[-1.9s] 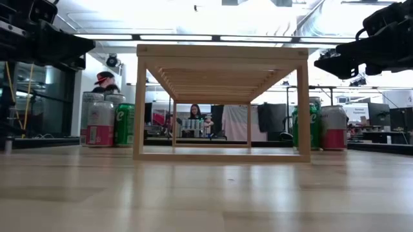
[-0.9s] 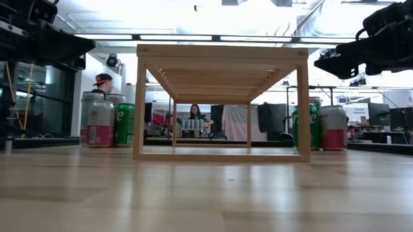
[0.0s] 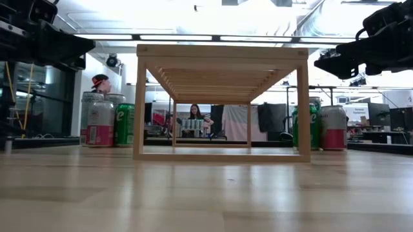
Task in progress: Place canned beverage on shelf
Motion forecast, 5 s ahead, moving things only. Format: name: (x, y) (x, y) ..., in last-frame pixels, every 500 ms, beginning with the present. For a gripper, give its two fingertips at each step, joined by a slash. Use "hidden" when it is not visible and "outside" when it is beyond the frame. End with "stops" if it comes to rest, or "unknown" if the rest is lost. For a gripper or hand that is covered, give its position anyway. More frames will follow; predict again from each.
robot's right gripper: (335, 52)/(314, 65) (335, 52)/(314, 65) (335, 52)/(314, 65) (335, 52)/(314, 65) (335, 52)/(314, 65) (335, 52)/(314, 65) (335, 52)/(314, 65) (335, 52)/(314, 65) outside/(321, 18) outside/(299, 21) (264, 16)/(277, 30)

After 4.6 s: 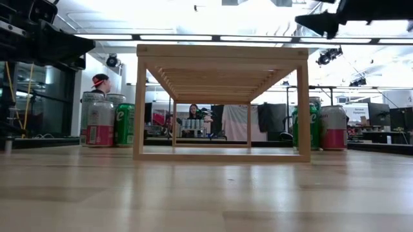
slim silver can with red print: (312, 122) (312, 122) (312, 122) (312, 122) (312, 122) (312, 122) (305, 107) (293, 81) (256, 57) (220, 46) (210, 54)
robot's right gripper: outside/(291, 19) (271, 31)/(291, 39) (297, 74)/(325, 74) (299, 94)/(326, 93) (296, 103)/(322, 101) (295, 109)/(322, 106) (301, 108)/(317, 106) (290, 75)/(304, 73) (251, 24)/(263, 27) (202, 27)/(214, 30) (195, 43)/(206, 46)

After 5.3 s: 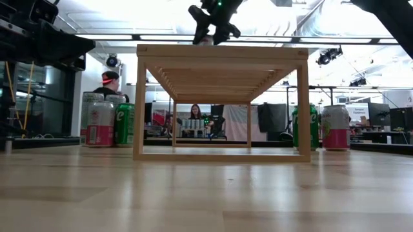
robot's right gripper: (196, 44)/(207, 48) (193, 48)/(206, 52) (190, 46)/(203, 50) (188, 43)/(201, 47) (189, 43)/(204, 46) (190, 26)/(207, 31) (220, 38)/(235, 35) (239, 54)/(255, 52) (222, 61)/(235, 65) (217, 71)/(217, 71) (214, 70)/(214, 70)

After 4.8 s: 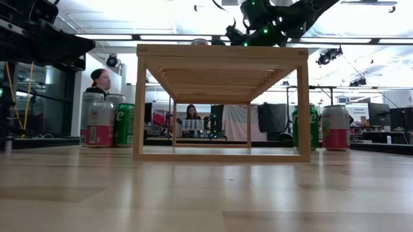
slim silver can with red print: (199, 63) (199, 63) (198, 63) (193, 63) (183, 63) stops
robot's right gripper: (215, 72)/(215, 72) (211, 74)/(211, 74) (209, 74)/(209, 74) (205, 71)/(205, 71) (193, 75)/(193, 75) (209, 75)/(209, 75) (257, 65)/(257, 65) (263, 40)/(263, 40) (261, 38)/(261, 38) stops

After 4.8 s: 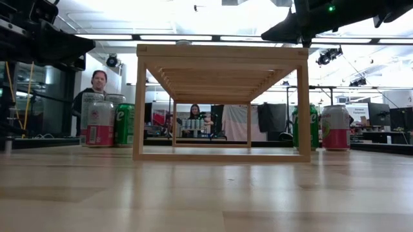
robot's left gripper: (95, 46)/(95, 46) (95, 46)/(95, 46) (95, 46)/(95, 46) (95, 46)/(95, 46) (96, 45)/(96, 45) (103, 41)/(102, 40) (109, 32)/(99, 17) (117, 32)/(127, 26) (126, 66)/(138, 68) (115, 90)/(128, 90) (114, 97)/(127, 97)

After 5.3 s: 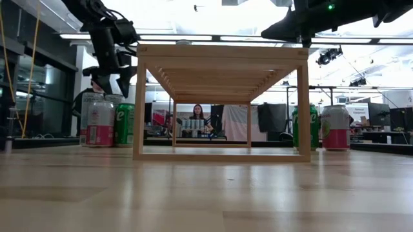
robot's left gripper: (111, 96)/(125, 98) (109, 98)/(123, 99) (106, 99)/(119, 100) (106, 99)/(120, 100) (108, 89)/(121, 90) (108, 86)/(122, 86) (106, 87)/(125, 87) (108, 98)/(129, 97) (103, 100)/(124, 100) (104, 106)/(125, 106) (107, 104)/(126, 104)

